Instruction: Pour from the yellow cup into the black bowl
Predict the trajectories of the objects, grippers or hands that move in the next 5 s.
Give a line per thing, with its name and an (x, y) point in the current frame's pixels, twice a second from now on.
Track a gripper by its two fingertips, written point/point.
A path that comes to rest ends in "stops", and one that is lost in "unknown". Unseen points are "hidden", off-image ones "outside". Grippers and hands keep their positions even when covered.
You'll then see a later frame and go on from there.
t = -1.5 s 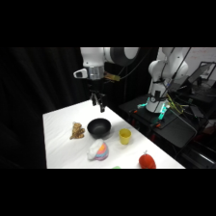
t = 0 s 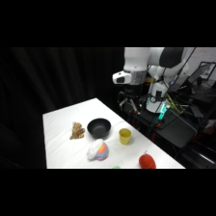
yellow cup: (125, 136) (125, 136) (125, 136) (126, 137) (127, 138) (127, 137) (120, 131) (116, 122) (116, 116) (115, 114) (111, 112)
gripper: (122, 110)/(136, 116) (126, 119)/(141, 125) (127, 129)/(143, 133) (130, 137)/(145, 141) (132, 141)/(136, 142) (133, 141)/(134, 141) (125, 135)/(126, 135) (121, 124)/(122, 124) (122, 113)/(122, 113) (120, 111)/(121, 110) (114, 108)/(114, 107)

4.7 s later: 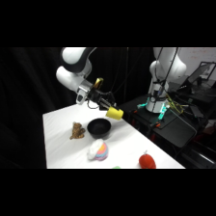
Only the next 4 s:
yellow cup: (114, 113) (110, 111) (105, 111) (105, 115) (111, 123) (116, 130) (118, 134) (117, 136) (119, 135)
gripper: (118, 110)/(119, 109) (113, 107)/(113, 107) (109, 108)/(110, 107) (109, 112)/(109, 111) (117, 124)/(118, 124) (122, 133)/(123, 133) (121, 137)/(122, 138) (121, 139)/(121, 139) (119, 132)/(127, 137)

